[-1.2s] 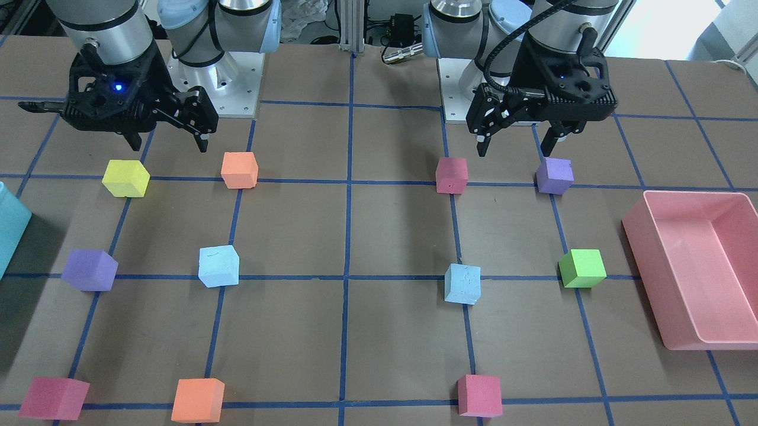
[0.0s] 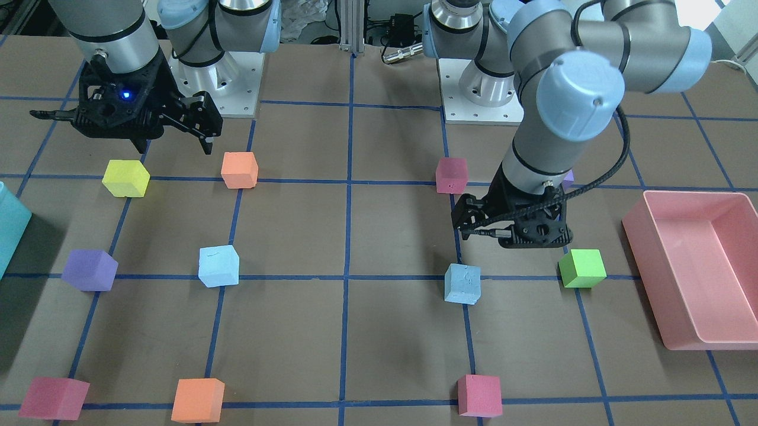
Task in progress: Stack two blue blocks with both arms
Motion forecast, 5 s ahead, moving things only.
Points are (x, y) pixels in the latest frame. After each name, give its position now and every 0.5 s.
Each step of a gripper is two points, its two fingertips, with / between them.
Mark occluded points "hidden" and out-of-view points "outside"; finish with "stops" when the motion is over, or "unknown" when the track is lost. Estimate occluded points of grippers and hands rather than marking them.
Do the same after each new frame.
light blue block: (219, 266) (219, 266) (219, 266) (219, 266) (219, 266) (219, 266) (239, 259) (278, 244) (317, 229) (339, 221) (345, 219)
robot's left gripper: (517, 234)/(466, 235) (498, 269)/(452, 270) (492, 278)/(448, 279) (488, 279)/(445, 280) (483, 282)/(442, 283) (482, 288)/(443, 289) (476, 293)/(450, 294) (479, 296)/(453, 297) (484, 298)/(458, 298) stops
robot's right gripper: (208, 152)/(148, 151) (213, 166)/(157, 166) (224, 207)/(171, 208) (234, 235)/(186, 241) (240, 248)/(194, 256) (241, 260)/(196, 268) (235, 261)/(207, 265) (264, 253)/(237, 253) (331, 229)/(306, 227) (355, 213)/(330, 214) (357, 216)/(333, 218)

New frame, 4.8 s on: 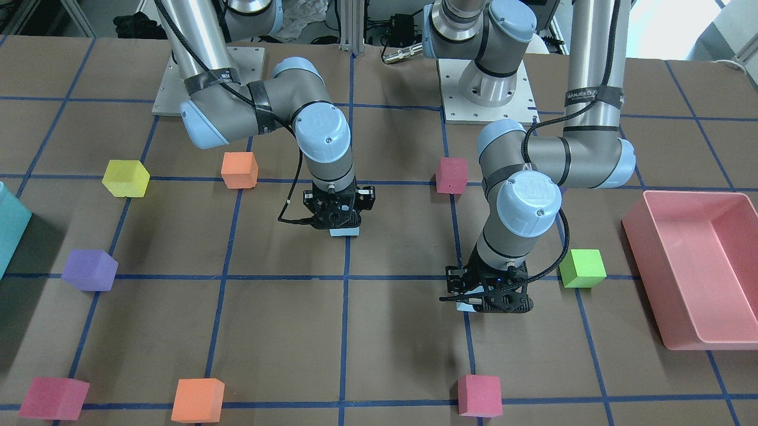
light blue block: (471, 293) (466, 279) (461, 265) (425, 242) (396, 228) (367, 214) (345, 202) stops
robot's left gripper: (486, 298)/(459, 298) (484, 292)/(457, 292) (474, 270)/(446, 270) (435, 246)/(407, 246) (381, 228)/(355, 229) (358, 212)/(334, 213) (357, 211)/(333, 213) (357, 212)/(334, 214) (364, 206)/(322, 209) (403, 207)/(357, 208) (502, 203)/(451, 200)
robot's right gripper: (357, 215)/(332, 216) (357, 217)/(332, 219) (363, 218)/(323, 220) (316, 229)/(268, 226) (249, 234)/(195, 229) (239, 219)/(185, 212) (228, 200)/(171, 195) (225, 176)/(167, 171) (222, 151)/(162, 150) (216, 142)/(156, 143) (198, 144)/(138, 143)

